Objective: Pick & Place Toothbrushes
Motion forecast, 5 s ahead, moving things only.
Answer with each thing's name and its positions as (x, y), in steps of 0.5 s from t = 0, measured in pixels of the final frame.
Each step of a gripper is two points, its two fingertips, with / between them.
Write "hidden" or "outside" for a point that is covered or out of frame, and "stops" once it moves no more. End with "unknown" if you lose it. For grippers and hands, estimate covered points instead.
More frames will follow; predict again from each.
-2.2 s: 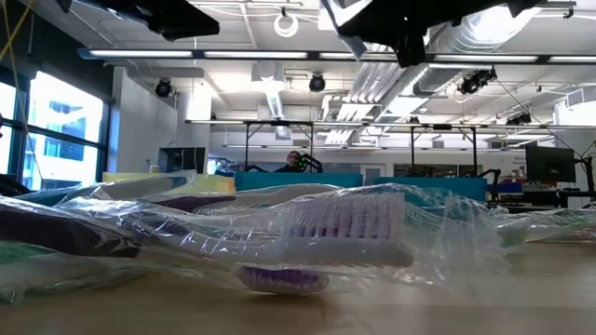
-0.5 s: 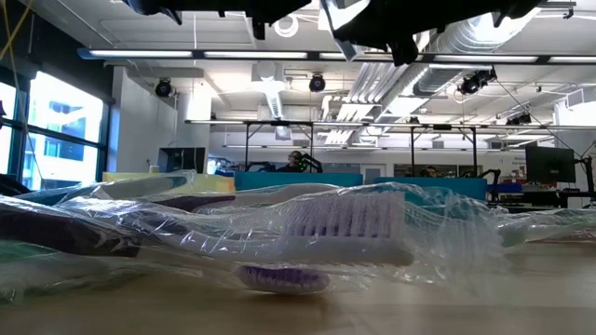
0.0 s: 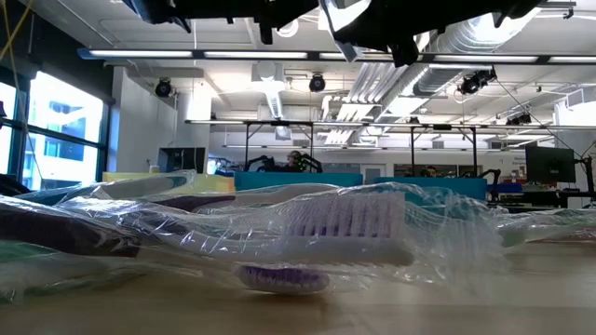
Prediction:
blue wrapped toothbrush: (333, 20) (333, 21) (333, 24) (333, 25) (332, 27) (329, 30) (307, 41) (238, 74) (193, 119) hidden hidden
robot's left gripper: (318, 1)/outside outside (325, 1)/outside outside outside outside (308, 0)/outside (248, 57)/(248, 56) (208, 108)/(208, 107) (208, 148)/(209, 147) (200, 174)/(201, 174)
robot's right gripper: (336, 37)/(336, 38) (336, 38)/(336, 39) (337, 44)/(337, 44) (337, 44)/(337, 44) (337, 44)/(337, 44) (334, 33)/(337, 42) (362, 4)/(366, 21) (372, 10)/(374, 24) (373, 20)/(375, 33) stops

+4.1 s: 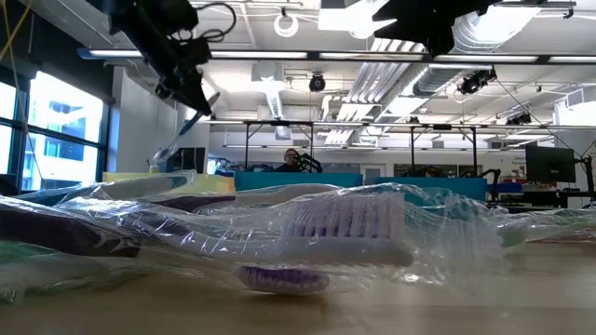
robot's left gripper: (208, 115)/(209, 115) (205, 155)/(206, 155) (199, 178)/(200, 178) (195, 182)/(197, 182) (192, 181)/(197, 182) (193, 181)/(198, 183) (212, 147)/(216, 149) (229, 95)/(231, 96) (253, 64)/(253, 63) (256, 42)/(254, 39) (264, 3)/outside
robot's right gripper: (372, 20)/(375, 34) (372, 23)/(375, 36) (372, 23)/(374, 36) (372, 23)/(375, 36) (372, 23)/(375, 36) (371, 22)/(375, 36) (371, 22)/(375, 36) (371, 22)/(375, 36) (371, 22)/(375, 37) (364, 39)/(369, 51) (361, 31)/(362, 45)

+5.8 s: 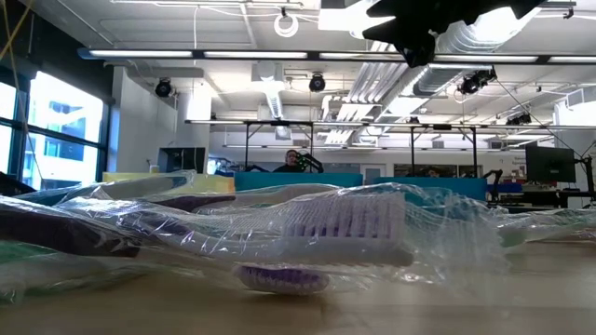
robot's left gripper: outside (225, 56)/(222, 50) (226, 111)/(222, 109) (226, 170)/(220, 169) (211, 191)/(210, 191) (194, 197)/(194, 197) (189, 210)/(189, 211) (191, 210)/(191, 210) (215, 157)/(215, 157) (235, 110)/(235, 110) (251, 116)/(251, 116)
robot's right gripper: (367, 17)/(364, 35) (367, 29)/(365, 44) (369, 37)/(368, 51) (373, 44)/(371, 58) (375, 51)/(374, 65) stops

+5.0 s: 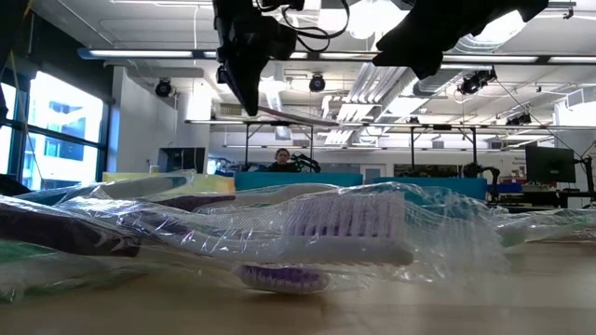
beige wrapped toothbrush: (277, 115) (286, 151) (282, 161) (274, 174) hidden hidden hidden hidden hidden hidden hidden
robot's left gripper: (251, 116)/(251, 116) (259, 147)/(259, 147) (260, 160)/(261, 159) (259, 161)/(264, 159) (259, 160)/(265, 158) (280, 148)/(284, 146) (321, 61)/(324, 59) (330, 33)/(331, 31) (317, 34)/(317, 34) (366, 25)/(366, 25) (356, 46)/(356, 46)
robot's right gripper: (377, 49)/(374, 62) (378, 50)/(375, 64) (379, 52)/(376, 66) (379, 53)/(376, 66) (379, 53)/(376, 66) (379, 53)/(376, 66) (386, 63)/(383, 76) (404, 67)/(398, 82) (406, 71)/(400, 85) stops

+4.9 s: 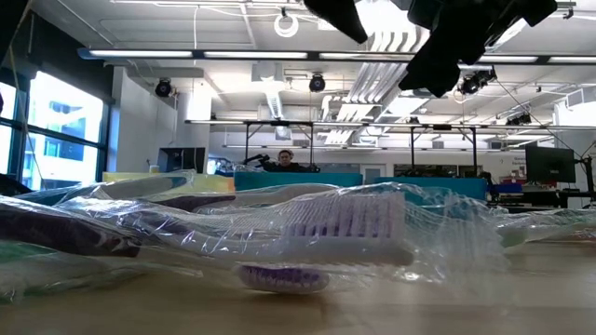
robot's left gripper: (360, 42)/(360, 42) (341, 73)/(341, 73) (328, 71)/(328, 71) (313, 38)/(313, 38) (314, 40)/(314, 40) (307, 50)/(307, 50) (269, 61)/(269, 61) (266, 56)/(266, 56) (260, 67)/(260, 67) (256, 48)/(256, 48) (233, 29)/(233, 29)
robot's right gripper: (407, 72)/(401, 87) (400, 77)/(397, 91) (391, 84)/(391, 94) (397, 88)/(396, 99) (397, 88)/(396, 99) (397, 88)/(396, 99) (398, 87)/(397, 98) (407, 72)/(402, 88) (477, 81)/(461, 98) (490, 92)/(473, 104) (502, 118)/(485, 134)

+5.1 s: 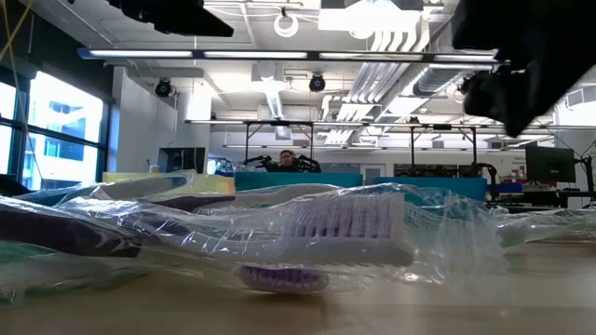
pale green wrapped toothbrush: (564, 224) (564, 224) (564, 224) (553, 223) (544, 221) (484, 149) (413, 115) (364, 91) (347, 78) (339, 68) (336, 61)
robot's left gripper: (233, 33)/(233, 33) (233, 33)/(233, 33) (231, 36)/(231, 36) (231, 37)/(231, 37) (231, 37)/(231, 37) (231, 37)/(231, 37) (233, 43)/(233, 43) (236, 30)/(236, 30) (244, 39)/(244, 39) (271, 46)/(271, 46) (284, 45)/(285, 44)
robot's right gripper: (538, 115)/(515, 135) outside/(582, 175) outside/(579, 219) (594, 224)/(579, 223) (592, 216)/(591, 216) (505, 141)/(504, 141) (429, 118)/(429, 118) (375, 95)/(375, 95) (358, 87)/(358, 87) (350, 73)/(350, 74) (349, 71)/(349, 71)

